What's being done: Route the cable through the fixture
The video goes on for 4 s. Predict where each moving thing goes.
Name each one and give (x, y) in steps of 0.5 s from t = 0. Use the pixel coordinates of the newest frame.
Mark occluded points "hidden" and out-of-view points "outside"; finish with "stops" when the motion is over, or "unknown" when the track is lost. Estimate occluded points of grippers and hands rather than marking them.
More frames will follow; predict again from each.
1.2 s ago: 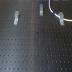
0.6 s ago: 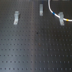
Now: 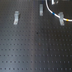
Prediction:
white cable with colored bands: (55, 14) (54, 14) (54, 14) (54, 14) (53, 15) (52, 14) (51, 14) (50, 13) (48, 11)

